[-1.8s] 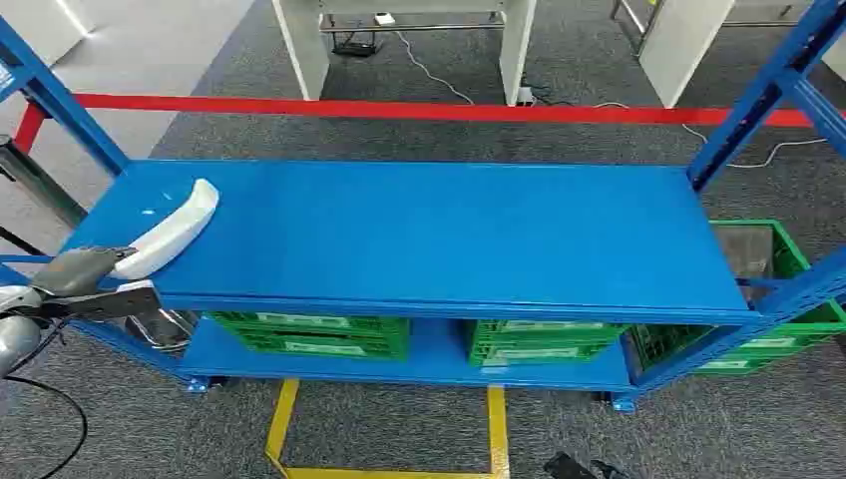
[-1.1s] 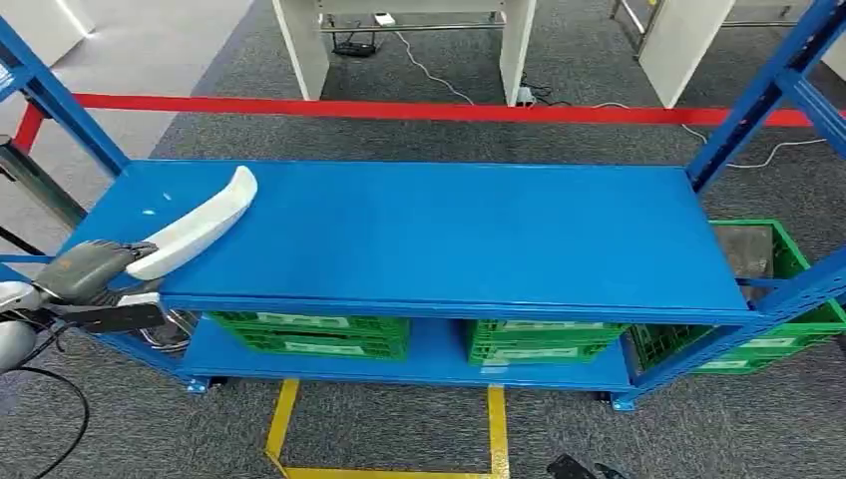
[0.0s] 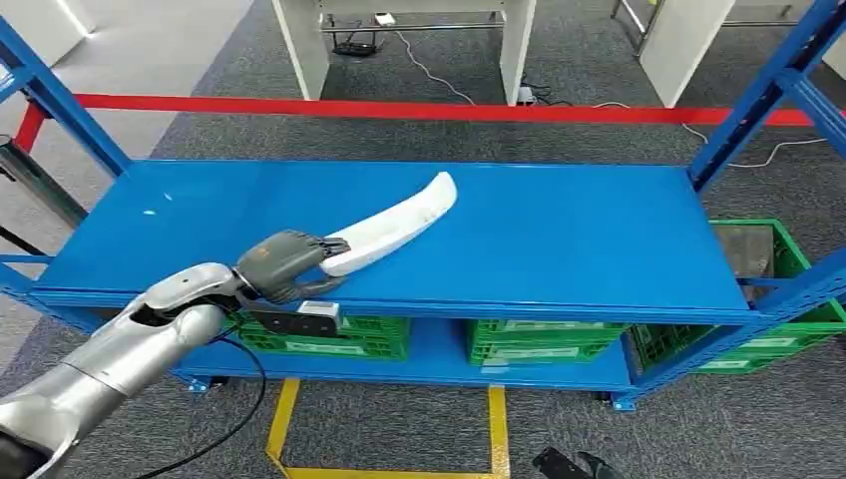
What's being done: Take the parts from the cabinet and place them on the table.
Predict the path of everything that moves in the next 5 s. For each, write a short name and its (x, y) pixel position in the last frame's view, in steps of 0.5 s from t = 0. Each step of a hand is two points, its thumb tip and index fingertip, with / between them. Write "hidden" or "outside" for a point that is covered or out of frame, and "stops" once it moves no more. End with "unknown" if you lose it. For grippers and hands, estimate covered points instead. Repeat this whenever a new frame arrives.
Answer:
white curved plastic part: (389, 229) (428, 242) (476, 258) (513, 271) (512, 273) (509, 271) (512, 268) (514, 266) stops
left robot hand: (346, 277)/(349, 247) (377, 290)/(385, 261) (411, 307)/(424, 279) (433, 322)/(450, 299) (429, 324)/(446, 305) (427, 322)/(444, 303) (429, 320)/(446, 301) (431, 318)/(448, 299) (431, 316)/(448, 298) stops

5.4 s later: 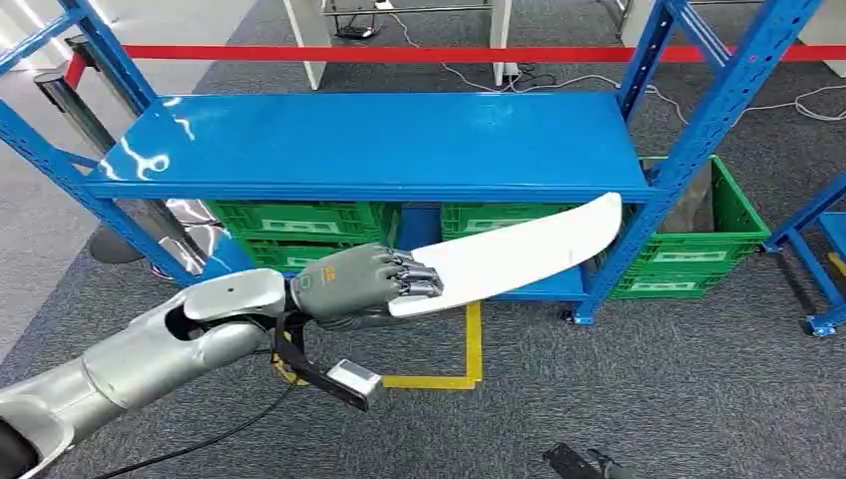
white curved plastic part: (506, 259) (486, 259) stops
left robot hand: (423, 310)/(440, 291) (407, 311)/(424, 292) (403, 314)/(420, 295) (403, 314)/(420, 295) (403, 313)/(420, 295) (403, 311)/(420, 293) (403, 309)/(421, 290) (403, 307)/(422, 287) (406, 314)/(424, 294) stops

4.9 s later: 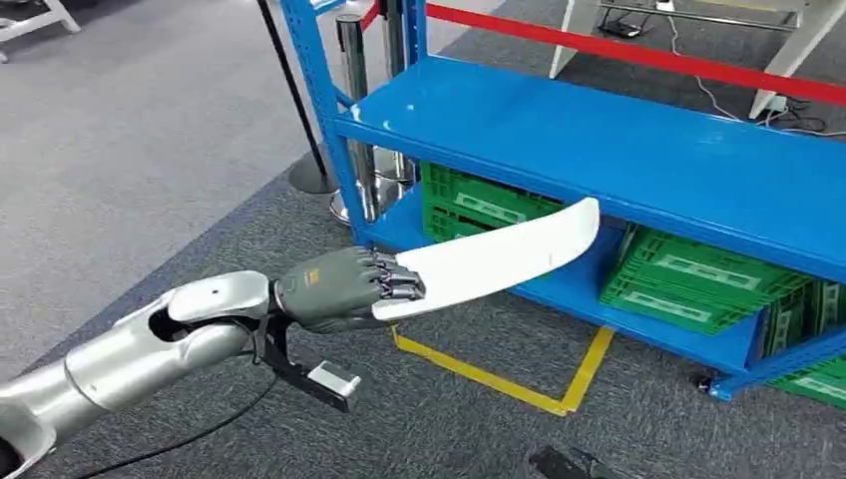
white curved plastic part: (486, 262) (482, 258) (481, 265) (472, 266) (462, 267) (454, 267) (454, 260) (463, 249) (467, 243) (473, 245) (487, 240)
left robot hand: (406, 315)/(423, 295) (403, 312)/(420, 291) (400, 320)/(418, 299) (392, 321)/(409, 301) (384, 322)/(401, 304) (378, 322)/(394, 304) (377, 315)/(394, 295) (383, 306)/(401, 284) (387, 300)/(403, 279) (393, 302)/(409, 281) (406, 297)/(422, 276)
human hand: outside outside outside outside outside (158, 116)/(164, 133) (246, 98)/(250, 114) (313, 91)/(314, 108) (426, 74)/(421, 90) (505, 63)/(498, 78) (613, 72)/(601, 87)

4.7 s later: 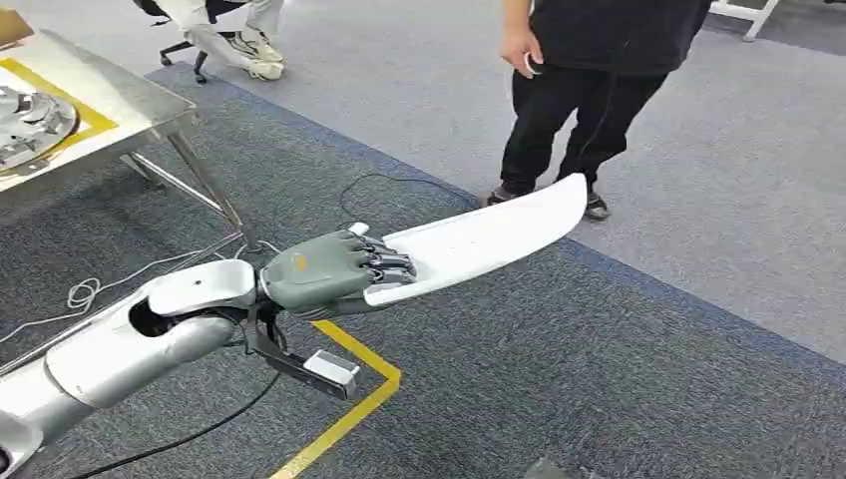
white curved plastic part: (477, 242) (493, 238) (497, 238) (502, 246) (502, 241) (507, 239) (512, 239) (516, 239) (510, 242) (503, 246) (507, 253)
left robot hand: (398, 300)/(414, 279) (411, 295)/(428, 274) (415, 296)/(432, 275) (420, 302)/(436, 281) (419, 296)/(435, 276) (423, 295)/(439, 275) (428, 295)/(445, 275) (431, 295)/(448, 276) (427, 297)/(444, 277) stops
human hand: (541, 61)/(531, 77) (661, 79)/(648, 94) (776, 107)/(757, 120) outside outside outside outside outside outside outside outside

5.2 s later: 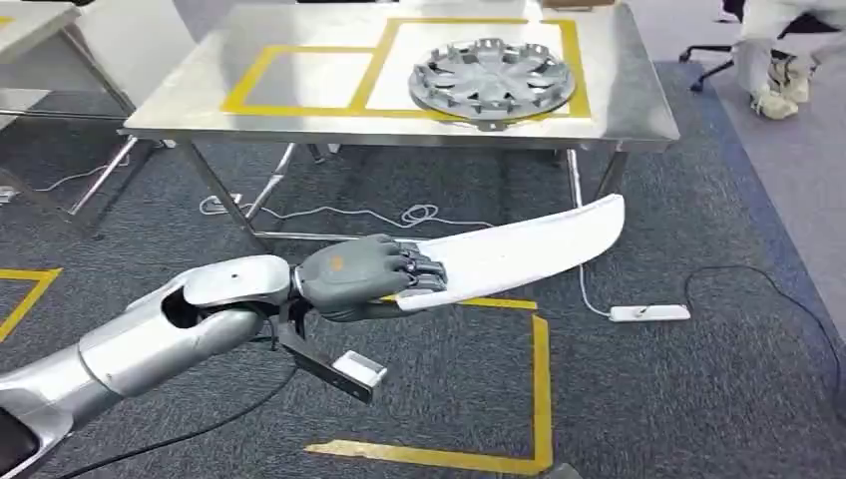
white curved plastic part: (510, 257) (508, 267) (512, 263) (503, 252) (499, 248) (497, 248) (490, 251) (475, 269) (477, 258) stops
left robot hand: (428, 306)/(446, 286) (426, 315)/(443, 296) (431, 308)/(447, 291) (425, 300)/(441, 282) (422, 297)/(438, 278) (420, 297)/(435, 279) (414, 299)/(430, 281) (400, 314)/(416, 295) (403, 304)/(419, 286) stops

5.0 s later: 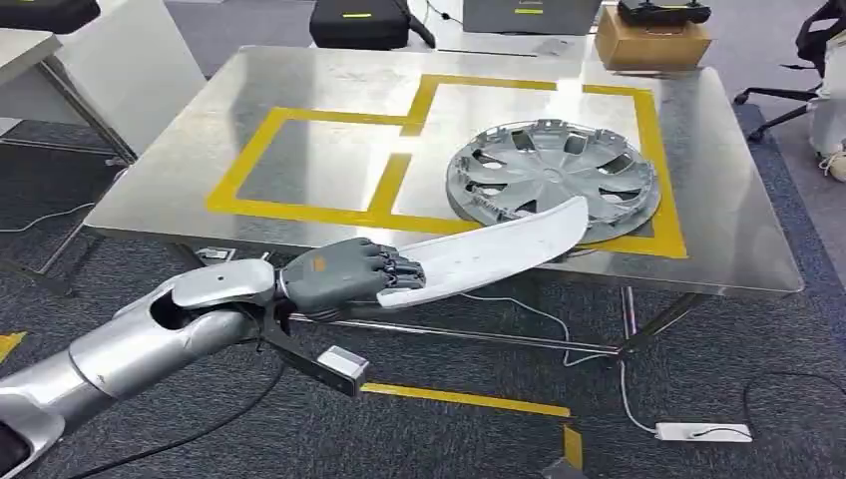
white curved plastic part: (482, 254) (488, 246) (482, 206) (463, 178) (448, 161) (443, 160) (439, 159) (439, 164) (431, 167) (428, 167) (361, 148)
left robot hand: (408, 302)/(424, 283) (412, 295)/(428, 275) (410, 261)/(427, 239) (399, 236)/(411, 209) (388, 219)/(398, 190) (385, 219)/(394, 189) (383, 217)/(391, 187) (382, 220)/(390, 192) (378, 222)/(386, 195) (377, 222)/(385, 193) (329, 205)/(328, 175)

